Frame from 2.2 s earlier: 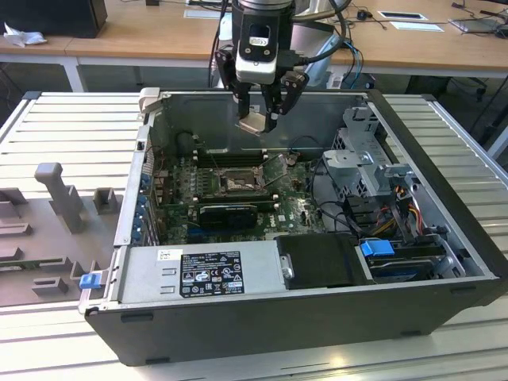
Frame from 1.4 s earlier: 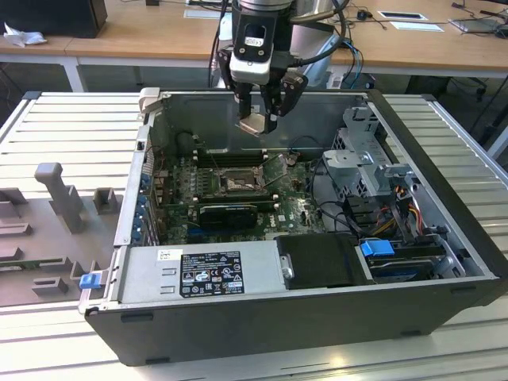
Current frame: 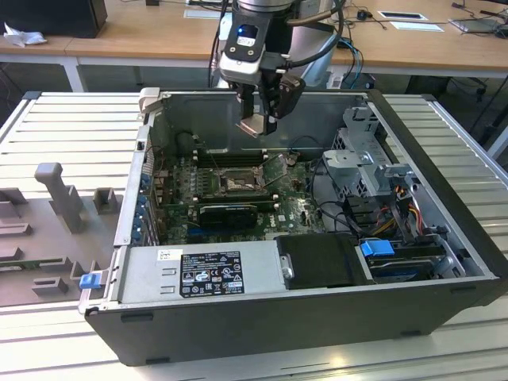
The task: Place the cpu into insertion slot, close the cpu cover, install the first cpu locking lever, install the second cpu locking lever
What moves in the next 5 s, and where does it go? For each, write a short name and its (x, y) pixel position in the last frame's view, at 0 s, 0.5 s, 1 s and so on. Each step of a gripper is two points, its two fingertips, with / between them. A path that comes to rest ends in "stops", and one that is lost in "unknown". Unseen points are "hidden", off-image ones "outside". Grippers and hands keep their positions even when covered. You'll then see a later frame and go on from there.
silver square CPU: (254, 125) (254, 125) (254, 126) (253, 126) (252, 127) (251, 129) (251, 131) (251, 134) stops
gripper: (268, 133)/(249, 120) (268, 134)/(249, 120) (268, 135)/(250, 121) (266, 135)/(250, 121) (264, 136)/(248, 122) (263, 140)/(248, 125) (263, 143)/(248, 128) (263, 143)/(248, 129) stops

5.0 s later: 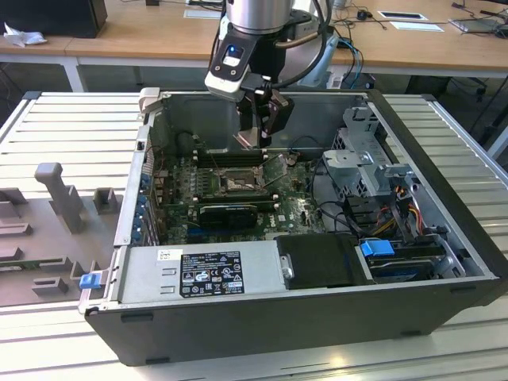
gripper: (263, 147)/(248, 133) (262, 148)/(248, 133) (262, 148)/(248, 134) (262, 149)/(248, 134) (262, 149)/(248, 134) (260, 151)/(248, 135) (257, 151)/(246, 135) (256, 152)/(245, 136) stops

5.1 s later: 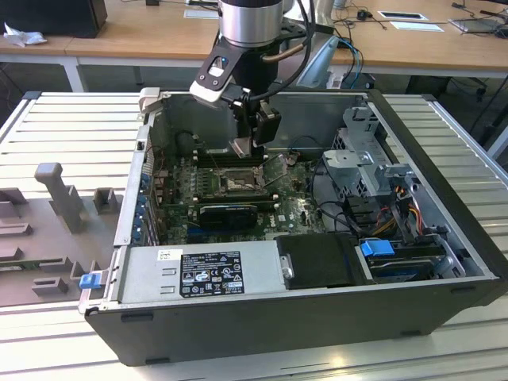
silver square CPU: (246, 146) (245, 148) (245, 149) (243, 150) (243, 151) (243, 152) (242, 154) (240, 156) (238, 160) stops
gripper: (255, 156)/(244, 140) (254, 157)/(244, 141) (253, 159)/(244, 143) (252, 160)/(243, 144) (252, 161)/(243, 145) (251, 162)/(242, 146) (250, 163)/(241, 147) (247, 166)/(240, 150) (245, 169)/(238, 152) (244, 171)/(239, 154) (243, 173)/(239, 156)

